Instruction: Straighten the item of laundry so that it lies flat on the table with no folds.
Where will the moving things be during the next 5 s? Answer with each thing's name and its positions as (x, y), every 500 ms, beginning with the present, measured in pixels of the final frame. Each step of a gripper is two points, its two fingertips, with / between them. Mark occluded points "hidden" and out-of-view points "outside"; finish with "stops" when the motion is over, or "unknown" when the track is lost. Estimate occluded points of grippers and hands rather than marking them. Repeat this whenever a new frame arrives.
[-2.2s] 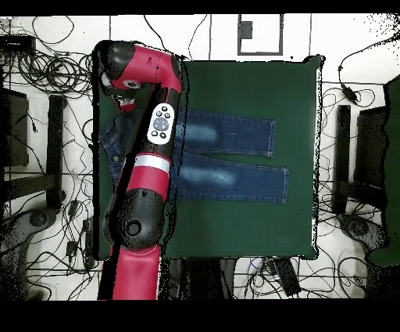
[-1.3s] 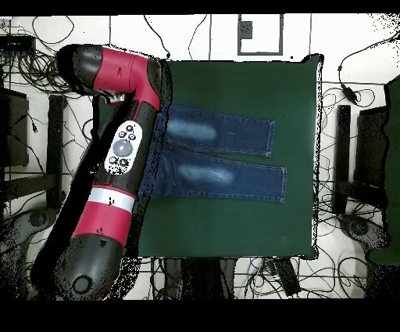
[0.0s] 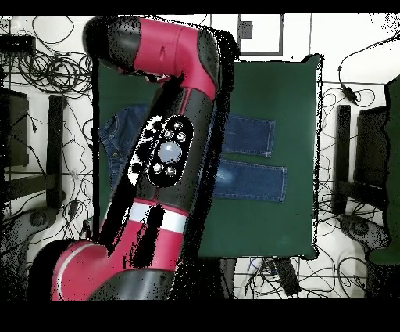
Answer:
gripper: (170, 55)/(174, 71) (201, 60)/(208, 73) (223, 63)/(231, 74) (242, 68)/(252, 76) (253, 73)/(264, 81) (257, 74)/(268, 82) (260, 77)/(271, 85) (264, 98)/(274, 106) (259, 111)/(269, 118) (256, 109)/(266, 115) (255, 110)/(265, 116)

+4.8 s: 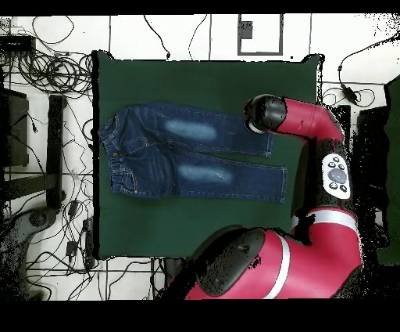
gripper: (256, 109)/(266, 115) (255, 110)/(265, 116) (254, 114)/(264, 120) (254, 116)/(264, 122) (252, 118)/(262, 124) (252, 118)/(262, 124) (254, 119)/(258, 121) stops

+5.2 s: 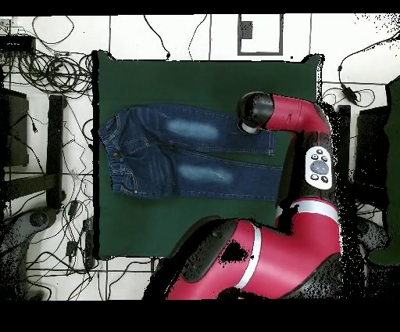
gripper: (257, 119)/(257, 119) (263, 114)/(263, 114) (269, 110)/(269, 110) (271, 108)/(282, 114) (282, 108)/(292, 114) (280, 110)/(290, 117) (277, 113)/(287, 120) (277, 113)/(287, 120) (278, 112)/(288, 118) (280, 111)/(280, 111) (280, 111)/(280, 111)

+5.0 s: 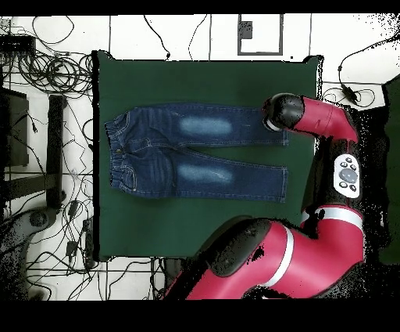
gripper: (280, 111)/(280, 111) (283, 105)/(283, 105) (285, 100)/(285, 100) (286, 99)/(286, 99) (283, 96)/(293, 103) (280, 101)/(290, 107) (275, 115)/(285, 121) (275, 126)/(286, 133) (276, 146)/(286, 153) (276, 161)/(286, 168) (279, 169)/(289, 176)

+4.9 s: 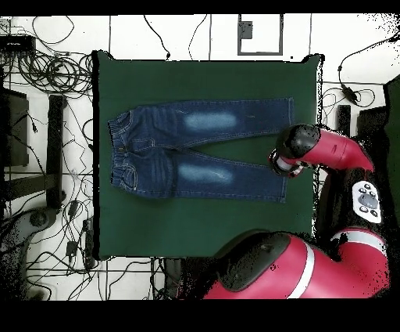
gripper: (277, 167)/(287, 174) (280, 170)/(290, 177) (280, 172)/(289, 179) (280, 173)/(289, 180) (284, 177)/(284, 177) (285, 177)/(285, 177) (286, 177)/(286, 177) (303, 174)/(303, 174) (326, 165)/(326, 165) (328, 163)/(328, 163) (316, 159)/(316, 159)

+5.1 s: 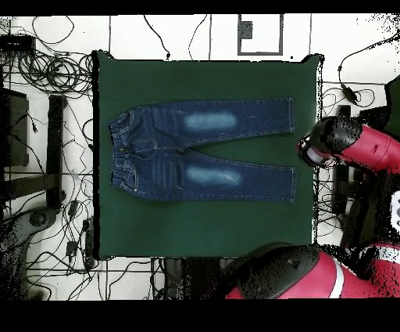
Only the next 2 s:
gripper: (311, 157)/(311, 157) (301, 142)/(301, 142) (287, 133)/(287, 133) (262, 125)/(262, 125) (261, 115)/(261, 115)

